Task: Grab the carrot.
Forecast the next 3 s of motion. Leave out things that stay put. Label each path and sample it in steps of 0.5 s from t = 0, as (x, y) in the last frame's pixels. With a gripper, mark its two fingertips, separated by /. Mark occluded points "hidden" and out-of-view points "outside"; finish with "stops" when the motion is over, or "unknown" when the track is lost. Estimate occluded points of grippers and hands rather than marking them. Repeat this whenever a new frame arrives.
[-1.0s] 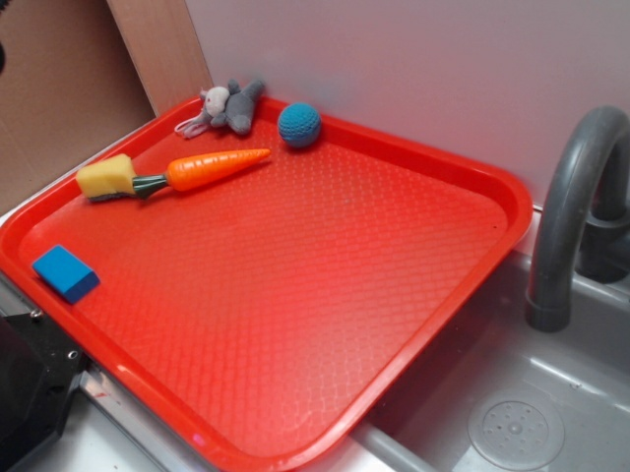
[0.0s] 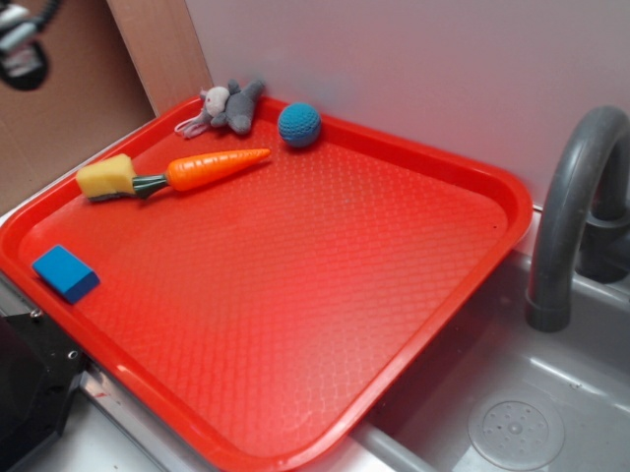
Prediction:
orange toy carrot: (201, 171) (201, 171) (201, 171) (201, 172) (195, 155) (165, 96) (111, 25)
robot's right gripper: outside/(35, 78) (134, 61)/(161, 98) (173, 115)/(193, 152) (202, 152)/(217, 185) (206, 167)/(218, 190) (177, 101)/(200, 122) (88, 15)/(122, 28)

